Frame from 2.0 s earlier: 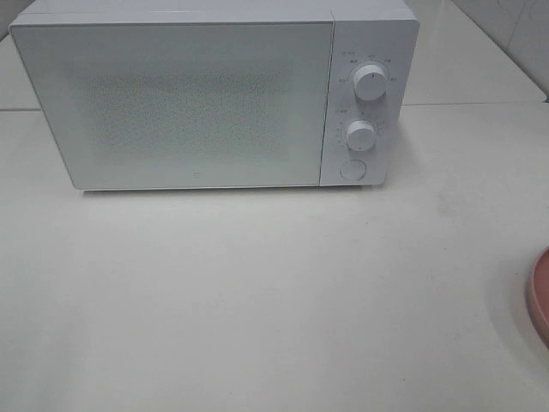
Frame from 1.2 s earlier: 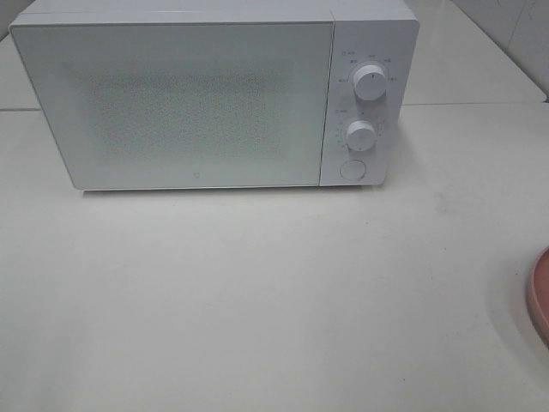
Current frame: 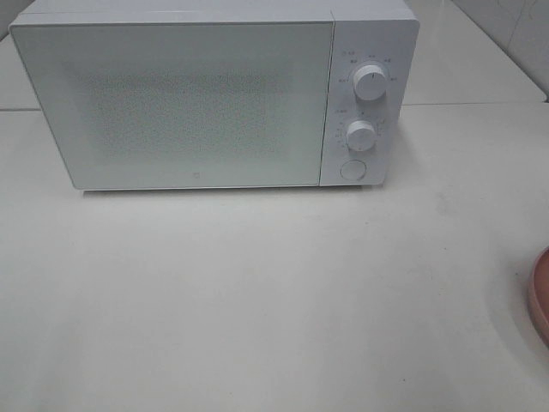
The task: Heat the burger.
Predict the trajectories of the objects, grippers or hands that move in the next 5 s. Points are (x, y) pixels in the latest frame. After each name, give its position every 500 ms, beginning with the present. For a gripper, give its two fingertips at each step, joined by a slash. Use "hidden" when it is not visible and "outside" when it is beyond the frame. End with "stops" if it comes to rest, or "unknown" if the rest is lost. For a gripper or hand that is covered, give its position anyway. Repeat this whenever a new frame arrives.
black robot gripper: outside (510, 100)/(510, 108) (498, 106)/(506, 105) (433, 149)/(440, 148) (381, 183)/(388, 182) (382, 185)/(389, 184) (399, 197)/(402, 192) (402, 203)/(404, 196) (377, 208)/(378, 201) (364, 199)/(365, 192) (356, 186)/(356, 180)

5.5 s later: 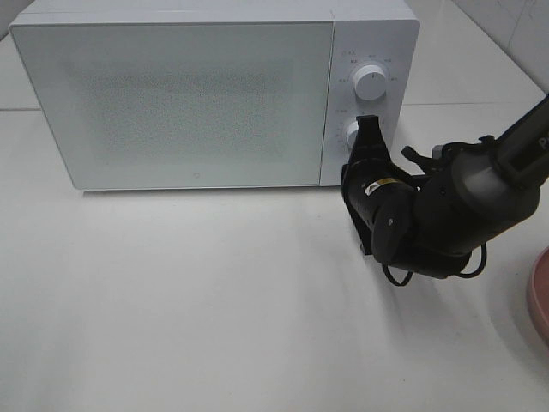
white microwave door: (184, 106) (184, 106) (184, 106) (184, 106) (165, 142) (119, 182) (82, 204) (75, 208) stops
black robot gripper: (347, 174)/(347, 167) (346, 177)/(346, 170) (349, 173)/(349, 166) (352, 172)/(352, 165) (350, 173)/(350, 166) (350, 173)/(350, 167) (347, 169)/(347, 162) (347, 188)/(346, 181) (352, 221)/(362, 217) (359, 257)/(383, 258) (432, 274)/(469, 273)

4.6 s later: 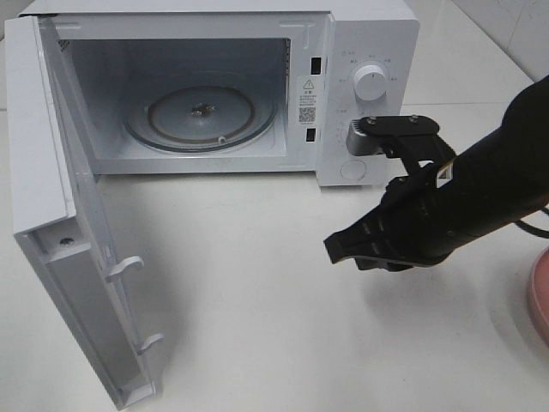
black robot gripper: (360, 264)/(388, 266) (450, 276)/(489, 275) (504, 288)/(540, 285) (509, 305)/(547, 297) (504, 324)/(546, 308) (499, 342)/(545, 320) (525, 342)/(547, 324) (539, 340)/(547, 322) (541, 336)/(547, 316) (532, 329)/(541, 309) (518, 325)/(529, 303)

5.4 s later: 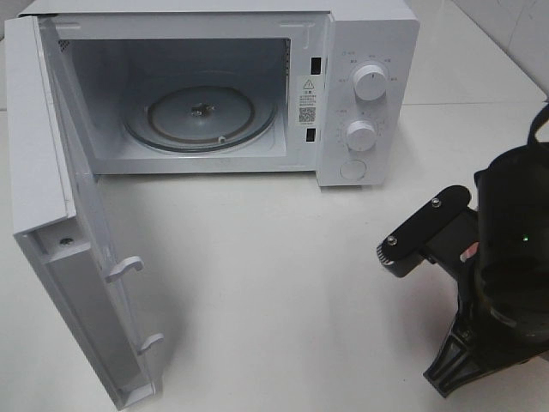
pink plate: (534, 282) (506, 276) (479, 271) (451, 266) (402, 256) (353, 245) (304, 235) (289, 224) (274, 214) (259, 198) (234, 173)
burger: hidden hidden hidden (442, 228) (385, 219) (329, 210) (273, 201) (261, 192) (249, 183) (229, 167) (206, 142)
black robot gripper: (506, 322)/(519, 299) (493, 323)/(506, 288) (480, 324)/(493, 278) (468, 324)/(480, 268) (431, 304)/(435, 248) (394, 283)/(391, 228) (357, 263)/(346, 208) (351, 245)/(338, 189) (345, 227)/(330, 171) (324, 208)/(307, 156) (293, 179)/(277, 132)

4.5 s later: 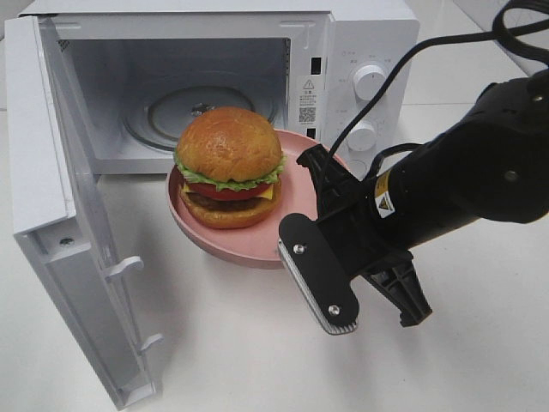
pink plate: (259, 198) (234, 173) (212, 150) (205, 134) (208, 126) (196, 112) (201, 108) stops
burger: (229, 167) (206, 142) (188, 121) (183, 104) (184, 97) (176, 85) (180, 81) (186, 82) stops
black robot gripper: (324, 208)/(307, 156) (293, 179)/(277, 132) (266, 153)/(249, 109) (250, 134)/(236, 92) (241, 126)/(227, 88) (231, 120)/(222, 88) (234, 119)/(226, 88) (237, 120)/(229, 90) (227, 142)/(226, 86) (218, 152)/(226, 78) (229, 171)/(237, 61)

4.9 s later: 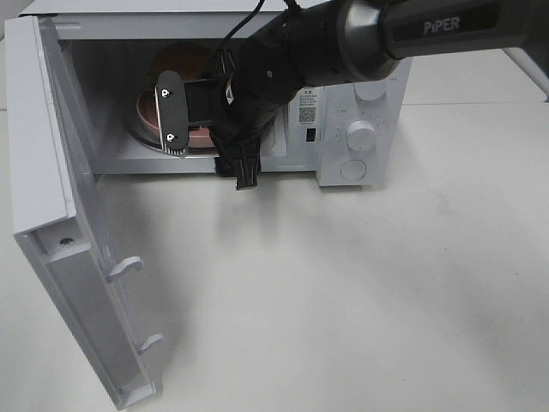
black robot gripper: (222, 167)/(226, 60) (256, 187)/(282, 66) (291, 207)/(338, 71) (335, 227)/(400, 86) (423, 250)/(483, 140) (513, 268)/(545, 185) outside outside outside outside outside

